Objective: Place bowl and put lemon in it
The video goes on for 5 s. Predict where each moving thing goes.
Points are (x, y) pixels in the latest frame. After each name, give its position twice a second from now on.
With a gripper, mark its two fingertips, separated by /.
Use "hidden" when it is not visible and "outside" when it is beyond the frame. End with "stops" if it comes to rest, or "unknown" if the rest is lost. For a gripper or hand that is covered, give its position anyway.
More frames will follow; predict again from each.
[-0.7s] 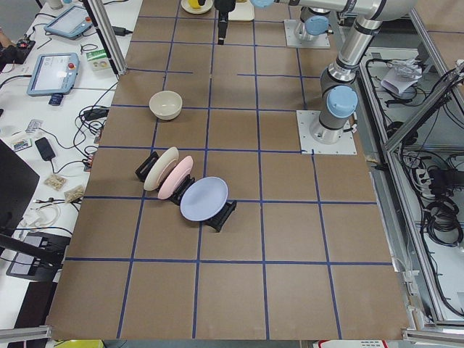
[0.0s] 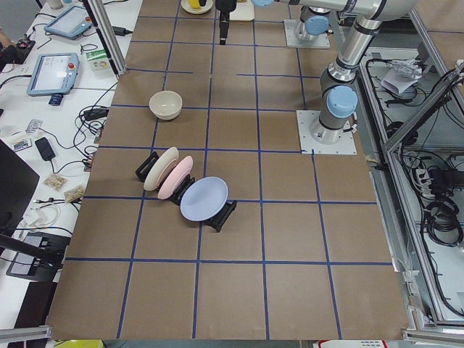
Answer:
cream bowl: (165, 105) (165, 105) (165, 105) (165, 105) (165, 105) (165, 105) (165, 105) (165, 105) (168, 104) (171, 98) (182, 84)
right gripper: (223, 45)/(223, 41) (223, 45)/(223, 41) (223, 45)/(223, 41) (219, 50)/(219, 45) (200, 71)/(200, 67) (182, 93)/(181, 88) (173, 109)/(171, 103) (167, 122)/(166, 116) (167, 119)/(167, 115) (169, 111)/(169, 108) (182, 96)/(182, 93)

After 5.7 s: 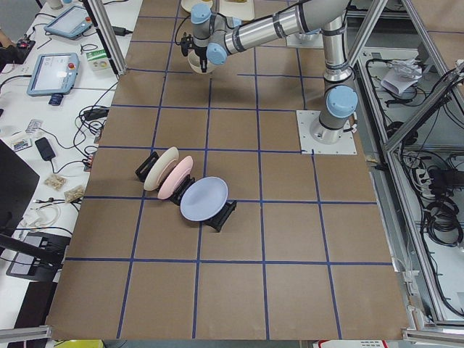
cream bowl: (202, 61) (206, 62) (209, 64) (212, 65) stops
yellow lemon: hidden hidden hidden (207, 36) (209, 47) (211, 58) (212, 62) (214, 66) stops
right gripper: (204, 72)/(204, 69) (211, 69)/(210, 65) (218, 66)/(217, 62) (224, 63)/(223, 58) (231, 57)/(230, 52) (235, 52)/(235, 47) stops
left gripper: outside outside outside (207, 39)/(207, 33) (210, 51)/(210, 44) (212, 62)/(212, 55) (211, 65)/(212, 58) (211, 69)/(212, 62) (211, 59)/(211, 52) (210, 44)/(211, 37) (210, 24)/(211, 18)

